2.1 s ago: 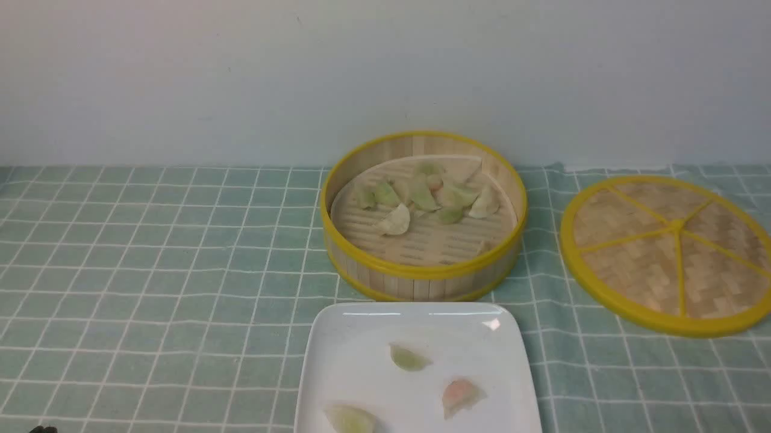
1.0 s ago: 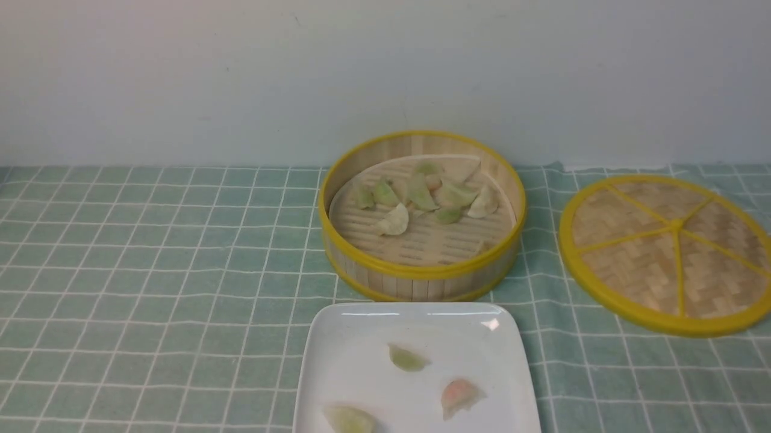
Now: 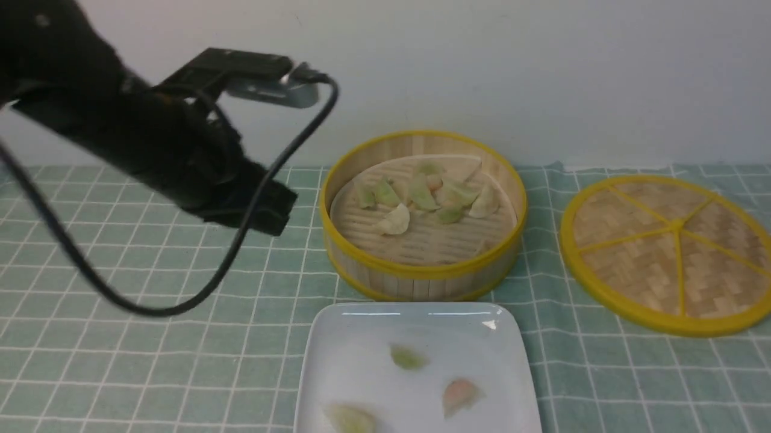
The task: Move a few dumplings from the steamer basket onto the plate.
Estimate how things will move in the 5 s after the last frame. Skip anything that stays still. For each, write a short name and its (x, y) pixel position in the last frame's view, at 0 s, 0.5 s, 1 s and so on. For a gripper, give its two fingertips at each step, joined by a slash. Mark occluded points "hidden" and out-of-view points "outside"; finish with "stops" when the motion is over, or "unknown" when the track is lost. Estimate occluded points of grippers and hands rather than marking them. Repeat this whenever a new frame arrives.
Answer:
white dumpling: (395, 221) (395, 221) hidden hidden (416, 348) (402, 407) stops
robot's left gripper: (280, 225)/(280, 225) (371, 191)/(394, 207) (386, 227)/(407, 242) (374, 151)/(395, 163) (418, 354)/(437, 372) (410, 348)/(437, 370) (365, 191)/(365, 191) (277, 110)/(277, 110) (232, 89)/(232, 89) (226, 86)/(226, 86) (226, 86)/(226, 86)
robot's right gripper: outside (770, 272)/(770, 272) (770, 288)/(770, 288) (770, 297)/(770, 297) outside (741, 213)/(742, 213) (563, 141)/(578, 137) (465, 183)/(498, 176) (464, 200)/(489, 195) (490, 161)/(491, 161) (479, 199)/(498, 198)

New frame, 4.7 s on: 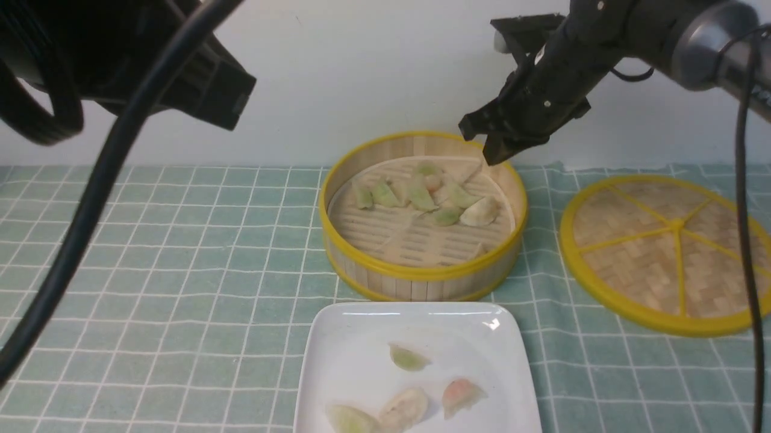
white dumpling: (479, 213) (477, 211) (481, 199) (488, 183) (472, 216) (456, 249) (440, 283) (449, 349) (455, 401) (453, 408) (453, 408)
pale green dumpling: (455, 198) (454, 197) (459, 184) (467, 166) (443, 193) (419, 220) (395, 247) (401, 317) (405, 371) stops
pink dumpling: (460, 396) (460, 396) (460, 396) (460, 396) (460, 396) (460, 396) (460, 396) (476, 404) (491, 412) (499, 415) (499, 415)
robot's left gripper: (226, 86)/(226, 86) (226, 85)/(226, 85) (218, 81)/(218, 81) (218, 80)/(218, 80) (210, 75)/(210, 75) (204, 71)/(204, 71) (203, 71)/(203, 71) (203, 71)/(203, 71) (203, 71)/(203, 71) (95, 160)/(95, 160) (93, 290)/(93, 290)
robot's right gripper: (491, 158)/(492, 158) (466, 204)/(500, 204) (465, 206)/(492, 207) (476, 175)/(500, 172) (451, 177)/(474, 176) (429, 160)/(453, 156) (420, 247)/(446, 236) (443, 389)/(467, 374) (431, 364)/(471, 338) (587, 134)/(588, 133) outside

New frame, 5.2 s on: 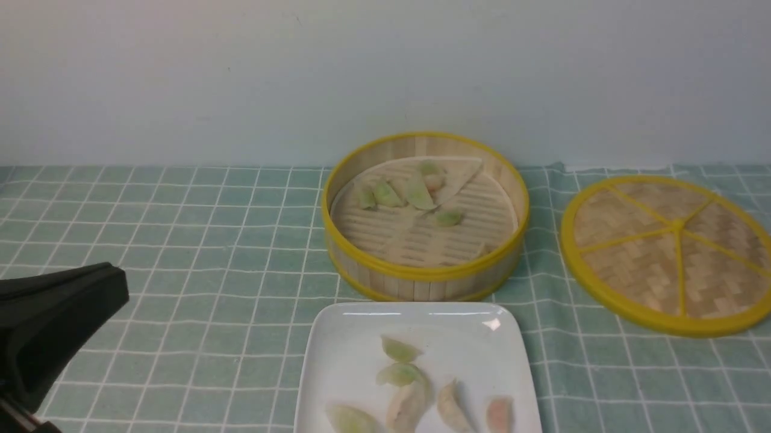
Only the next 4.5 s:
robot's left gripper: (125, 288)/(125, 288) (126, 281)/(126, 281) (101, 314)/(101, 314) outside outside stops

